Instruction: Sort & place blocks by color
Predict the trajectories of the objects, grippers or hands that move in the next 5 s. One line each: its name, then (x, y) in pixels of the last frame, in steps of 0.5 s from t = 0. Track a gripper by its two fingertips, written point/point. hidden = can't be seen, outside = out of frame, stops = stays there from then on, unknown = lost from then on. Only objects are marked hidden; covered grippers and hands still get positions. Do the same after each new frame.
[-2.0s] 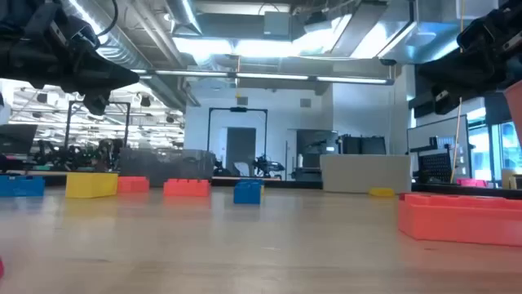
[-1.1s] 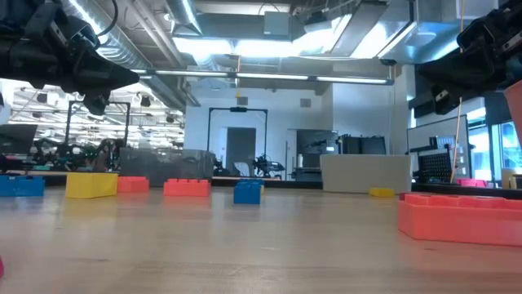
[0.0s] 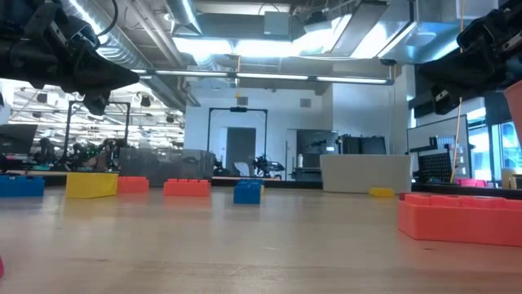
long red block: (427, 198) (427, 198) (427, 198) (427, 198) (427, 198) (427, 198) (427, 198) (427, 198) (427, 198) (431, 198) (419, 168)
robot's right gripper: (417, 72)/(416, 73) (417, 72)/(416, 73) (417, 72)/(416, 73) (417, 72)/(416, 73) outside outside (387, 59)/(402, 77) (394, 166)/(429, 169) (406, 201)/(439, 201) (426, 203)/(437, 203) (413, 169)/(417, 171)

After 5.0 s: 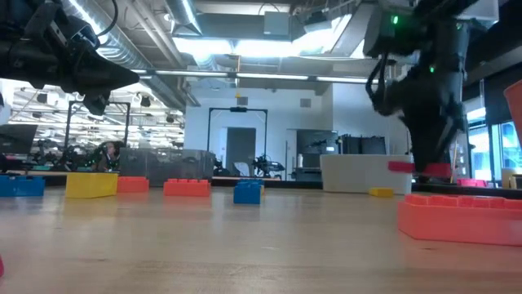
long red block: (419, 168) (362, 98) (304, 28) (304, 28) (265, 24) (259, 19) (258, 17) (257, 27) (252, 34) (226, 32) (201, 26)
robot's left gripper: (139, 79)/(139, 79) (142, 78)/(142, 78) (148, 73)/(148, 67) (161, 50)/(161, 27) (230, 26)/(230, 5) (265, 18)/outside (259, 21)/outside (275, 26)/(277, 2) (273, 31)/(274, 20) (248, 31)/(249, 22) (207, 26)/(207, 17)
robot's right gripper: (413, 169)/(417, 171) (301, 36)/(300, 48) (302, 24)/(300, 37) (302, 24)/(300, 36) (262, 22)/(262, 33) (255, 16)/(255, 28) (256, 17)/(256, 28) (256, 25)/(256, 36) (257, 28)/(257, 39) (289, 37)/(292, 66) (322, 23)/(324, 52)

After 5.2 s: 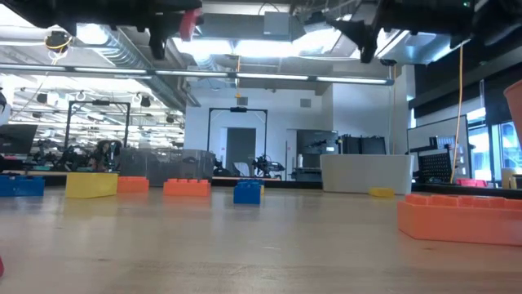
robot's left gripper: (203, 17)/(202, 6) (203, 17)/(202, 7) (196, 73)/(200, 71) (177, 160)/(182, 159) (170, 174)/(177, 174) (180, 138)/(196, 133) (204, 17)/outside (207, 4)/outside stops
robot's right gripper: outside/(326, 20) outside/(327, 14) outside/(327, 15) outside/(326, 26) outside/(326, 27) outside/(326, 26) outside/(326, 22) outside/(326, 21) (335, 29)/(342, 64) (429, 85)/(441, 112) (483, 180)/(484, 183)

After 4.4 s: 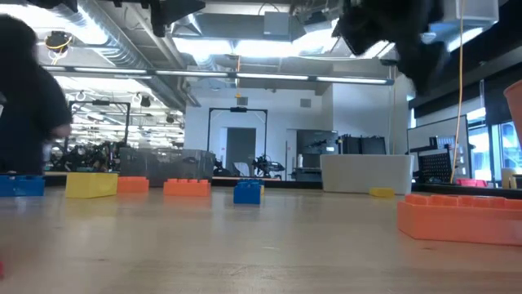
small red block: hidden hidden hidden hidden hidden hidden (330, 52) (304, 25) (279, 29) (268, 15) (261, 16)
robot's left gripper: (206, 4)/outside (206, 4)/outside (206, 4)/outside (206, 4)/outside (206, 4)/outside (206, 6)/outside (205, 20)/outside (216, 31)/(217, 11) (274, 32)/(273, 28) (278, 29)/(278, 26) (276, 32)/(276, 30)
robot's right gripper: (408, 65)/(424, 95) (479, 169)/(480, 174) (456, 196)/(464, 194) (475, 217)/(484, 213) (466, 215)/(468, 212) (377, 142)/(379, 149) (313, 16)/(312, 32) (306, 21)/(306, 38) (264, 22)/(264, 40) (262, 10)/(261, 29) (263, 8)/(262, 30)

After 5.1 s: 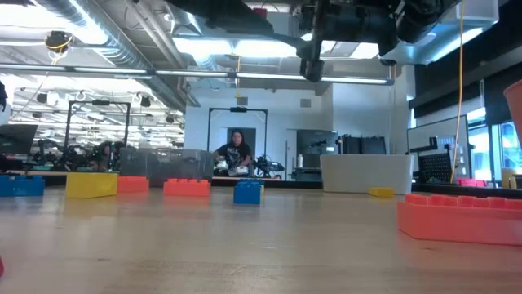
small red block: (259, 17) (223, 9) (193, 2) (191, 5) (191, 95) hidden hidden hidden hidden hidden hidden
robot's left gripper: (270, 33)/(270, 30) (221, 35)/(223, 27) (204, 2)/outside (204, 16)/(204, 0) (194, 102)/(202, 97) (175, 168)/(185, 166) (170, 175)/(182, 174) (181, 154)/(197, 150) (214, 58)/(222, 41) (213, 9)/outside (213, 8)/outside
robot's right gripper: outside/(267, 33) (309, 20)/(309, 58) outside/(305, 5) stops

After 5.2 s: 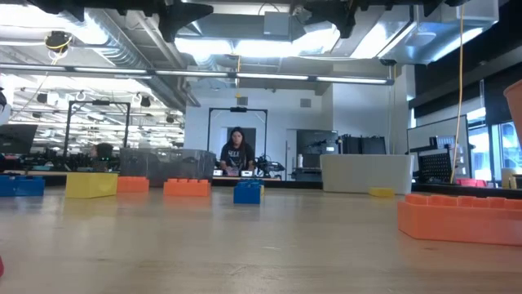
red block: (0, 267) (0, 267) (0, 267) (0, 267) (0, 267) (0, 267) (0, 267) (11, 247) (68, 154) (140, 84) (212, 13)
robot's left gripper: (213, 9)/outside outside outside (68, 81)/outside (33, 152)/outside (34, 194)/outside (23, 235)/outside (7, 250)/outside (106, 142)/(73, 134) (219, 42)/(218, 35) (218, 23)/(216, 12)
robot's right gripper: outside/(305, 6) outside/(305, 6) outside/(305, 6) outside/(305, 7) outside/(306, 19) outside/(306, 19) outside/(307, 21) stops

